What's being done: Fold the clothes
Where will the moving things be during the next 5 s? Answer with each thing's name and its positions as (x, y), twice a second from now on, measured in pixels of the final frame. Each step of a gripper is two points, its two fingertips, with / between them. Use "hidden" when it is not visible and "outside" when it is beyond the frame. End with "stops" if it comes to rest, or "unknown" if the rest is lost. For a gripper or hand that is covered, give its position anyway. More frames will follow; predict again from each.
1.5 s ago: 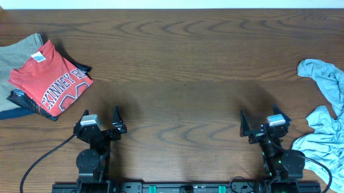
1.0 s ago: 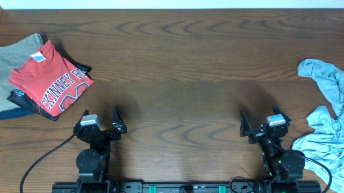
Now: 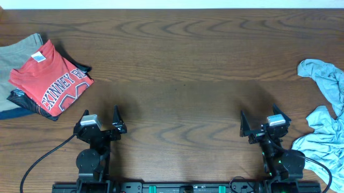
light blue t-shirt: (326, 126) (326, 126) (326, 126) (326, 126) (326, 126) (326, 126) (326, 126) (326, 126) (314, 124) (258, 124) (249, 124)
robot's left gripper: (89, 111)/(116, 107) (89, 111)/(116, 107) (100, 117)/(125, 115) (99, 126)/(126, 123) (104, 125)/(131, 122) (104, 125)/(131, 122) (104, 125)/(131, 122) (104, 125)/(131, 122) (104, 123)/(130, 119) (104, 118)/(130, 114) (104, 114)/(130, 110)
robot's right gripper: (241, 112)/(270, 105) (241, 112)/(270, 105) (236, 116)/(262, 108) (240, 118)/(267, 116) (263, 124)/(289, 139) (284, 131)/(303, 153) (290, 140)/(306, 161) (295, 152)/(296, 155) (250, 128)/(250, 128) (178, 116)/(182, 112) (194, 118)/(216, 113)

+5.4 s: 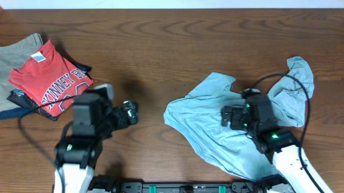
light blue t-shirt: (242, 123) (240, 123) (233, 124) (215, 123) (205, 122) (205, 122) (204, 123) (200, 116) (203, 91) (199, 84) (198, 84)
robot's left gripper: (115, 109)/(139, 104) (149, 107)/(171, 108) (186, 112)/(188, 113) (150, 103)/(151, 103) (148, 103)/(149, 103) (148, 103)/(149, 103) (141, 108)/(142, 108) (138, 88)/(139, 88) (116, 67)/(136, 63) (133, 108)/(156, 104) (145, 126)/(167, 121)
robot's right gripper: (223, 111)/(247, 114) (245, 117)/(269, 128) (249, 120)/(274, 131) (259, 106)/(278, 115) (244, 100)/(266, 107) (249, 101)/(253, 102) (287, 89)/(287, 89) (307, 67)/(307, 67) (277, 26)/(302, 36) (272, 85)/(298, 95) (274, 101)/(298, 114)

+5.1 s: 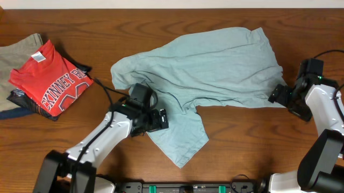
light blue t-shirt: (198, 84) (197, 87) (195, 89) (193, 90) (194, 90) (196, 92) (201, 96) (206, 101) (212, 88) (209, 77) (209, 84)
robot's left gripper: (146, 129)/(169, 124) (157, 130)/(158, 130) (131, 131)/(132, 131) (130, 133)/(130, 132) (130, 133)/(130, 132) (130, 133)/(130, 133) (131, 145)/(131, 145) (134, 142)/(134, 141) (127, 99)/(128, 99) (108, 60)/(108, 60) (81, 48)/(82, 48)
robot's right gripper: (273, 100)/(298, 114) (273, 100)/(297, 114) (272, 104)/(295, 118) (269, 112)/(288, 127) (276, 113)/(287, 123) (283, 119)/(283, 119) (303, 135)/(303, 135) (305, 135)/(305, 135) (314, 110)/(314, 110) outside outside

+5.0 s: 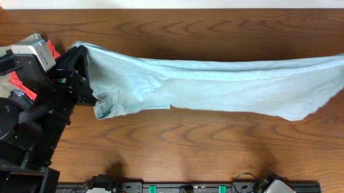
light blue t-shirt: (209, 84) (217, 83) (219, 45) (231, 13) (245, 42) (253, 56) (255, 60) (254, 63) (252, 66) (249, 68) (246, 69)
robot's left gripper: (81, 48)/(82, 48) (102, 27)/(102, 27) outside outside (113, 60)/(114, 60) (142, 82)/(143, 82) (173, 93)/(190, 94) (187, 96)/(204, 95) (214, 95)/(220, 95) (197, 97)/(198, 97) (143, 96)/(143, 96)
robot's right gripper: outside outside (338, 0)/(338, 0) outside outside (340, 88)/(340, 88) (337, 91)/(337, 91) (337, 90)/(337, 90) (337, 90)/(337, 90) (337, 90)/(337, 90) (323, 106)/(323, 106)

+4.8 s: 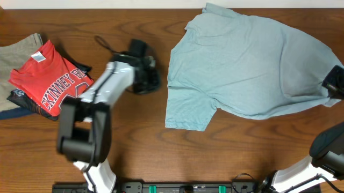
light blue t-shirt: (245, 68) (247, 71) (247, 71) (247, 71) (238, 79) (229, 86) (223, 91) (228, 78) stops
robot's left gripper: (158, 88)/(159, 88) (139, 98)/(143, 97) (160, 91)/(178, 93) (187, 106)/(188, 106) (147, 92)/(147, 92) (136, 126)/(137, 125) (147, 132)/(148, 132) (151, 80)/(152, 80) (152, 69)/(167, 67) (137, 88)/(157, 85) (127, 89)/(146, 85)
robot's right gripper: (331, 97)/(331, 97) (314, 115)/(314, 115) (314, 115)/(314, 115) (314, 115)/(314, 115) (314, 115)/(314, 115) (310, 119)/(310, 119) (310, 123)/(310, 123) (308, 105)/(308, 105) (307, 84)/(313, 90) (302, 102)/(310, 108) (297, 113)/(305, 119)

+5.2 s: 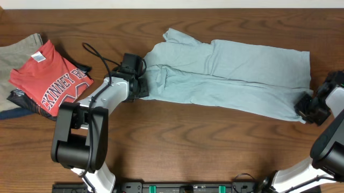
light blue t-shirt: (227, 77) (224, 88) (218, 105) stops
robot's left gripper: (132, 92)/(144, 90) (133, 112)/(134, 112) (127, 132)/(128, 132) (116, 101)/(141, 96) (123, 78)/(147, 73) (141, 72)/(162, 68) (154, 68)/(169, 66) (165, 58)/(165, 58) (160, 51)/(161, 51) (156, 71)/(157, 71) (153, 71)/(153, 71)
robot's right gripper: (300, 115)/(303, 118) (304, 127)/(304, 127) (305, 138)/(305, 138) (314, 112)/(317, 115) (312, 115)/(315, 118) (307, 112)/(310, 115) (305, 112)/(309, 115) (304, 111)/(307, 114) (305, 108)/(309, 111) (307, 95)/(311, 99) (306, 65)/(315, 72)

